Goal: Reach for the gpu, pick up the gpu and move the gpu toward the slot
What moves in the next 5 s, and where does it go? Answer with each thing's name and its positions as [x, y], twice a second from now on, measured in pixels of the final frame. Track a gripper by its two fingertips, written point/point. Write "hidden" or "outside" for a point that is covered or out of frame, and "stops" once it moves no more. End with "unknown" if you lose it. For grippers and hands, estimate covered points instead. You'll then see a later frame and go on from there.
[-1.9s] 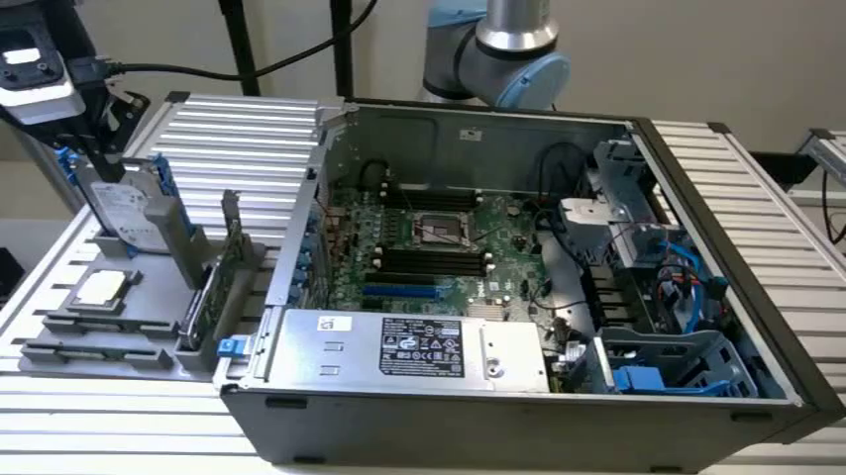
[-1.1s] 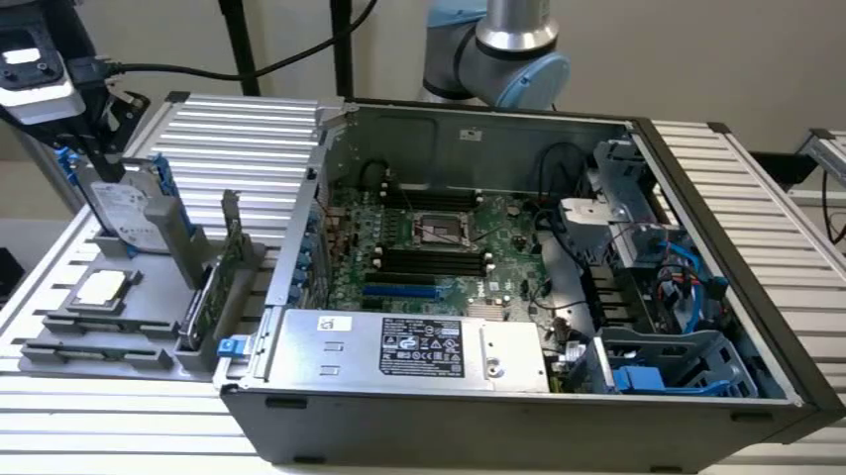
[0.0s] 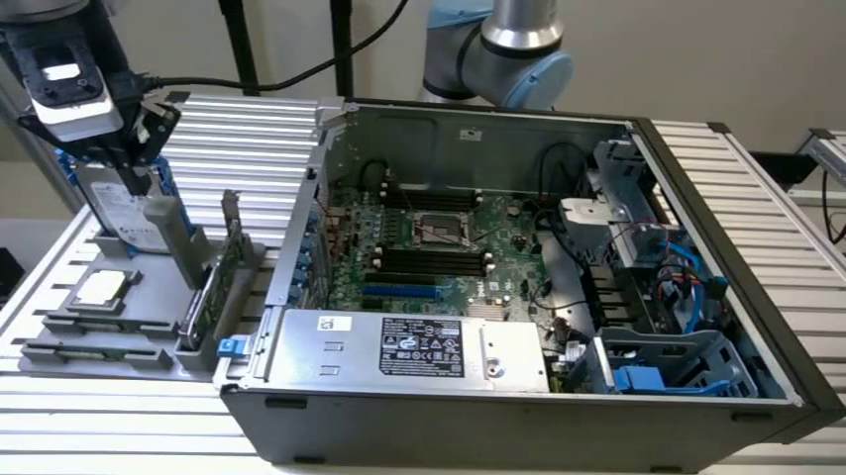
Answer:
black two-finger gripper: [133, 193]/[143, 193] [148, 200]/[158, 200] [161, 207]/[171, 207] [171, 214]/[180, 214] [181, 220]/[190, 220] [181, 220]/[190, 220] [181, 220]/[190, 220] [179, 221]/[193, 221] [175, 221]/[199, 222] [171, 221]/[204, 223] [167, 222]/[210, 224]

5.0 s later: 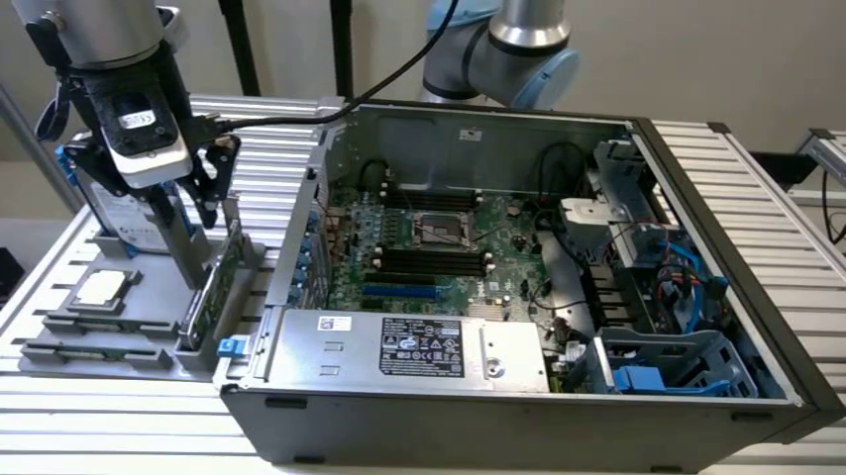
black two-finger gripper: [167, 222]/[210, 224] [169, 230]/[212, 233] [172, 239]/[214, 240] [173, 247]/[216, 249] [175, 255]/[218, 257] [178, 261]/[220, 263] [180, 268]/[222, 269] [182, 271]/[223, 273] [185, 275]/[225, 276] [187, 278]/[226, 280] [189, 281]/[227, 282]

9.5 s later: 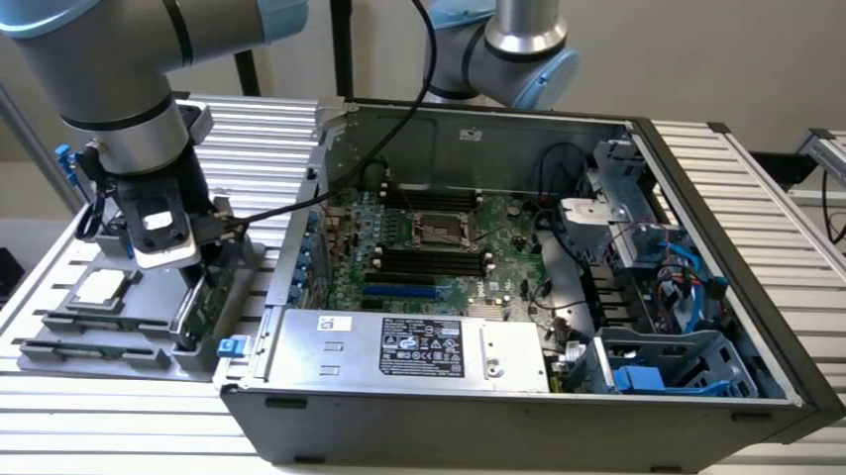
green graphics card: [209, 286] [209, 286] [209, 286] [209, 286] [210, 286] [210, 286] [210, 286] [206, 283] [201, 275] [194, 263] [188, 250]
black two-finger gripper: [192, 280]/[213, 281] [192, 280]/[213, 281] [192, 280]/[213, 281] [192, 280]/[213, 281] [192, 280]/[213, 281] [192, 280]/[213, 281] [192, 280]/[213, 281] [189, 274]/[210, 275] [184, 264]/[205, 265] [177, 248]/[199, 249] [173, 233]/[195, 234]

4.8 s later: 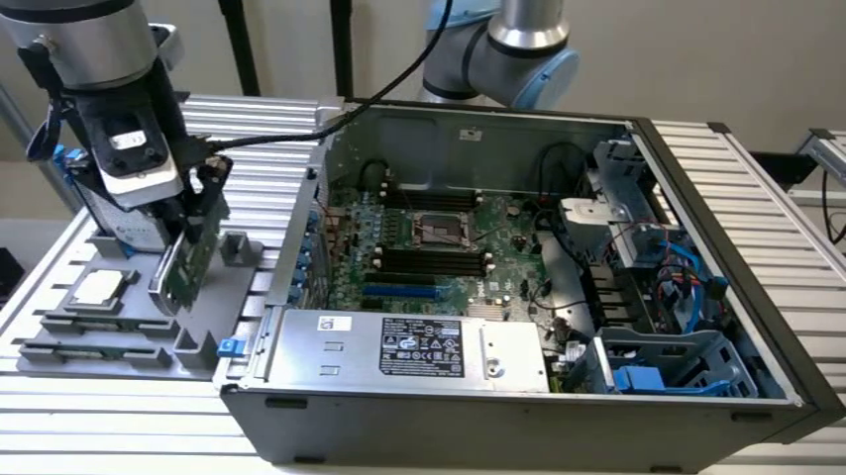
green graphics card: [189, 255] [187, 244] [190, 229] [199, 209] [217, 197] [238, 189] [258, 180] [279, 171] [303, 168] [330, 170] [356, 171]
black two-finger gripper: [173, 237]/[196, 239] [172, 225]/[195, 226] [175, 209]/[198, 210] [182, 187]/[206, 188] [201, 173]/[225, 174] [223, 162]/[247, 163] [245, 150]/[269, 152] [266, 139]/[291, 140] [292, 136]/[316, 138] [319, 139]/[344, 140] [347, 142]/[371, 143]

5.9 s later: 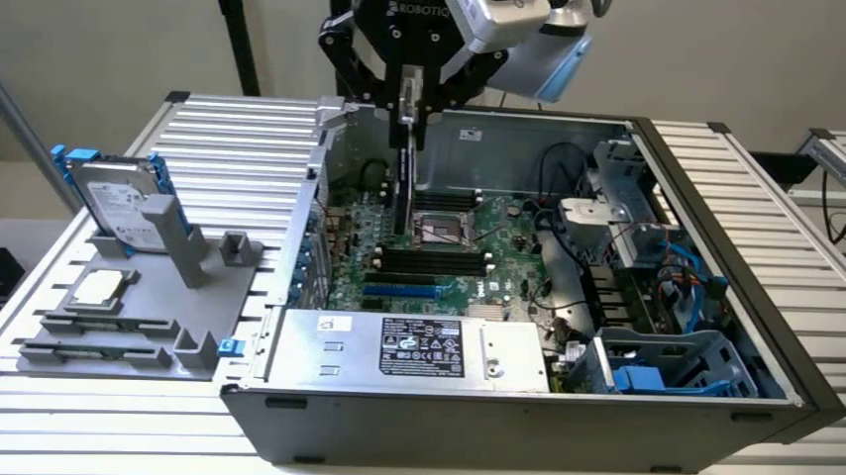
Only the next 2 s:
green graphics card: [404, 174] [421, 176] [438, 177] [454, 179] [471, 181]
black two-finger gripper: [397, 146]/[420, 148] [412, 148]/[436, 150] [428, 150]/[452, 152] [444, 152]/[468, 155] [460, 154]/[484, 157]

